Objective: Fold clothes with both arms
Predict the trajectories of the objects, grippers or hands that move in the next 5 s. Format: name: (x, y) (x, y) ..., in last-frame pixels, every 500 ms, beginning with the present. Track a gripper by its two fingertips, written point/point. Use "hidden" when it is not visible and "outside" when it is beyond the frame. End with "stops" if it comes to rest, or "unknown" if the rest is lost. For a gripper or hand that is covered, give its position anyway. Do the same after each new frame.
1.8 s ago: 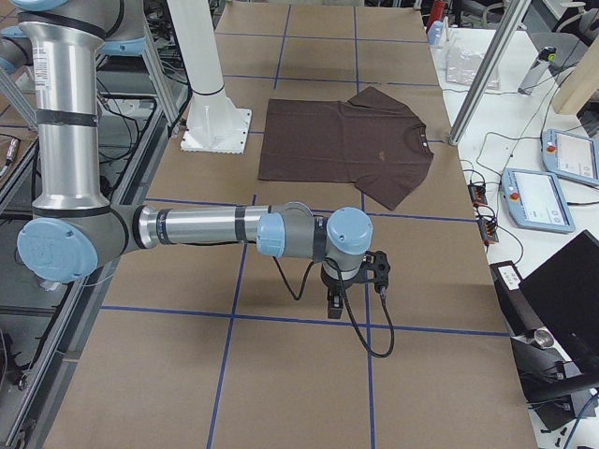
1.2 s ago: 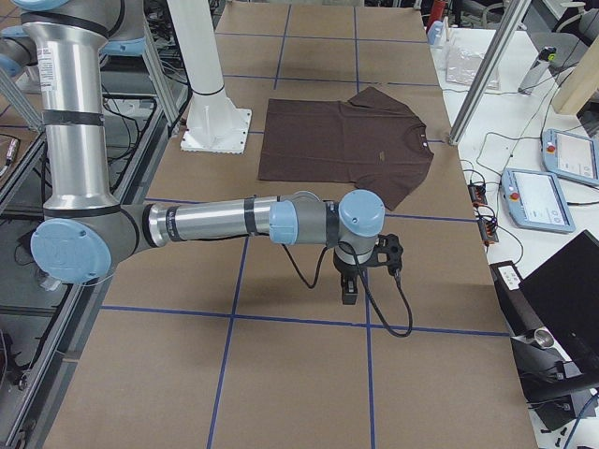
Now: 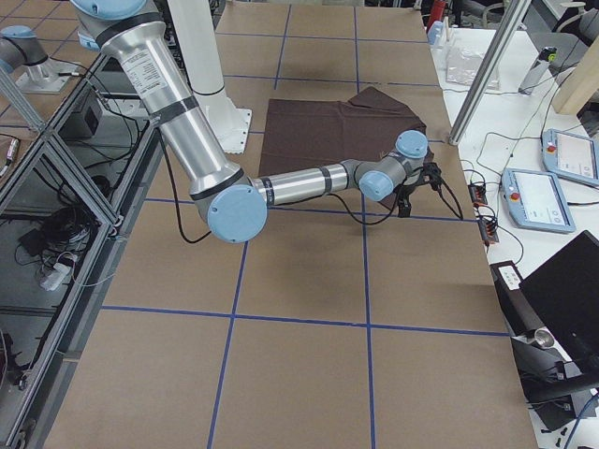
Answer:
robot's left gripper: outside outside/(368, 1) outside/(369, 1) outside/(369, 0) outside/(369, 0) outside/(369, 0) outside/(369, 0) outside/(369, 0) outside/(373, 3) (378, 25)/(378, 33) (373, 59)/(376, 68)
robot's right gripper: (396, 193)/(400, 215) (394, 188)/(398, 208) (389, 192)/(394, 211) (388, 198)/(392, 215) (390, 203)/(391, 207) (395, 186)/(395, 186) (392, 148)/(392, 149) (380, 141)/(381, 142) (377, 136)/(381, 147) (376, 134)/(380, 152) (369, 141)/(371, 161)

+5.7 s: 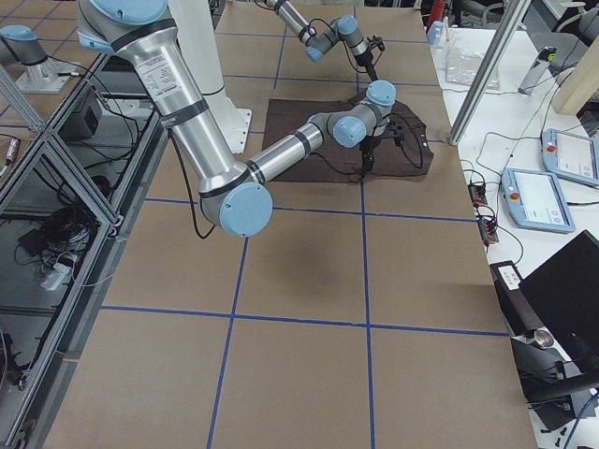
robot's left gripper: (375, 77)/(378, 86) (372, 82)/(374, 91) (371, 83)/(374, 92) (372, 86)/(374, 91) (373, 89)/(373, 89) (375, 89)/(375, 89) (386, 103)/(386, 103) (385, 115)/(385, 116) (374, 109)/(377, 116) (351, 81)/(353, 90) (331, 63)/(332, 71)
robot's right gripper: (362, 151)/(364, 171) (361, 152)/(364, 172) (361, 151)/(363, 171) (360, 151)/(362, 171) (360, 152)/(363, 172) (361, 150)/(363, 170) (362, 149)/(365, 169) (363, 149)/(365, 169) (361, 149)/(362, 169) (325, 160)/(323, 180) (284, 164)/(280, 182)

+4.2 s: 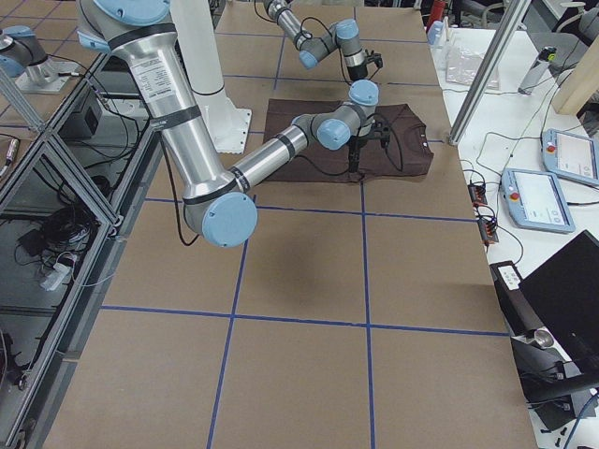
robot's left gripper: (365, 100)/(368, 108) (340, 69)/(342, 78) (328, 62)/(329, 71) (328, 63)/(328, 71) (328, 63)/(328, 71) (328, 63)/(328, 72) (317, 70)/(320, 78) (287, 86)/(292, 95) (275, 91)/(280, 101) (268, 95)/(273, 105) (268, 96)/(273, 105)
robot's right gripper: (352, 151)/(351, 171) (306, 163)/(304, 183) (273, 162)/(269, 180) (267, 166)/(262, 183) (265, 170)/(262, 183) (264, 177)/(263, 177) (264, 169)/(264, 169) (266, 164)/(266, 164) stops

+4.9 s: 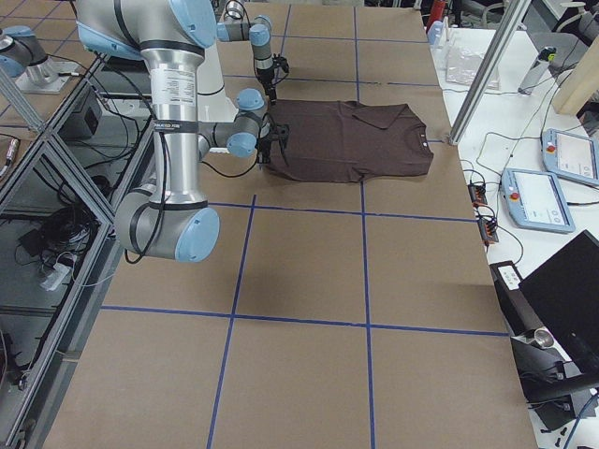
dark brown T-shirt: (343, 140) (343, 140) (343, 140) (339, 139) (326, 137) (316, 135) (327, 135) (339, 135) (348, 136) (356, 135) (359, 135)
robot's left gripper: (268, 96)/(273, 105) (269, 97)/(273, 105) (271, 102)/(272, 103) (271, 100)/(271, 100) (262, 85)/(263, 85) (250, 74)/(250, 74) (276, 70)/(276, 70) (312, 74)/(312, 75) (344, 78)/(344, 78) (366, 85)/(366, 85) (373, 85)/(373, 85)
robot's right gripper: (268, 162)/(268, 162) (269, 162)/(269, 163) (269, 162)/(269, 163) (269, 160)/(268, 161) (253, 154)/(253, 154) (243, 149)/(243, 149) (277, 148)/(277, 148) (325, 153)/(325, 153) (359, 154)/(359, 154) (384, 156)/(384, 157) (397, 158)/(397, 159)

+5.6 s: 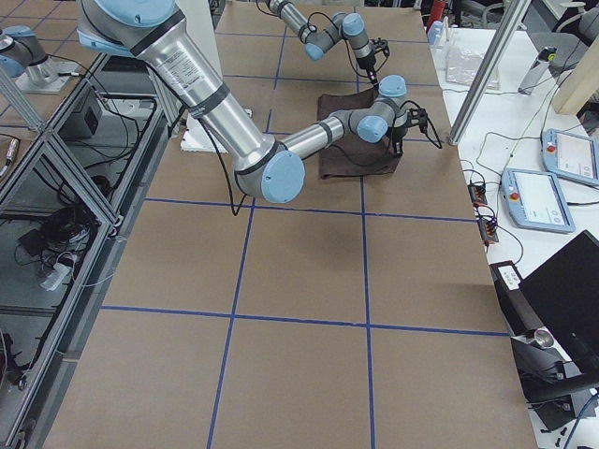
dark brown T-shirt: (359, 135) (359, 136) (358, 137) (358, 137) (358, 137) (356, 138) (351, 141) (317, 155) (297, 164) stops
robot's left gripper: (376, 88)/(376, 88) (376, 82)/(378, 90) (369, 69)/(372, 80) (363, 63)/(366, 73) (363, 63)/(366, 73) (363, 63)/(366, 73) (363, 63)/(366, 73) (362, 62)/(366, 72) (351, 68)/(355, 77) (304, 96)/(312, 104) (293, 111)/(302, 118)
robot's right gripper: (398, 155)/(398, 155) (390, 149)/(391, 158) (357, 155)/(357, 174) (336, 166)/(336, 184) (328, 165)/(328, 182) (323, 171)/(323, 176) (309, 174)/(309, 175) (251, 178)/(251, 178) (234, 159)/(236, 171) (277, 134)/(280, 156) (294, 127)/(297, 149)

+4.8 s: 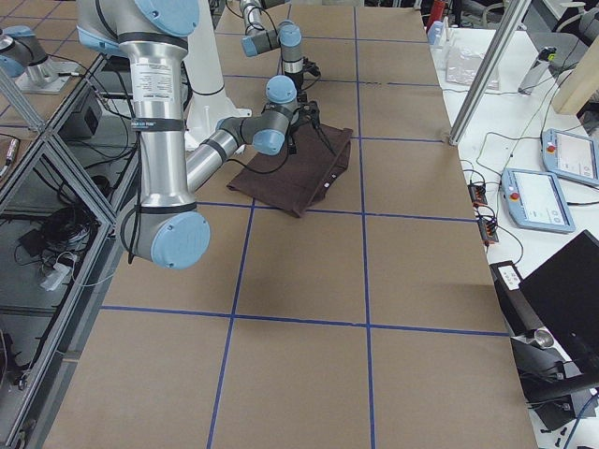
dark brown T-shirt: (297, 164) (297, 164) (300, 160) (309, 151) (321, 142) (345, 138) (348, 138) stops
robot's left gripper: (293, 105)/(302, 113) (295, 114)/(302, 120) (299, 117)/(299, 117) (310, 111)/(310, 111) (348, 100)/(348, 100) (389, 108)/(389, 108) (399, 105)/(403, 109) (397, 95)/(403, 104) (375, 76)/(380, 85) (365, 68)/(369, 77) (363, 68)/(368, 77)
robot's right gripper: (289, 128)/(292, 151) (295, 126)/(299, 148) (296, 126)/(299, 148) (296, 126)/(299, 148) (298, 126)/(301, 148) (303, 127)/(306, 149) (308, 131)/(310, 152) (313, 130)/(315, 149) (313, 134)/(315, 150) (306, 145)/(308, 158) (302, 148)/(303, 160)

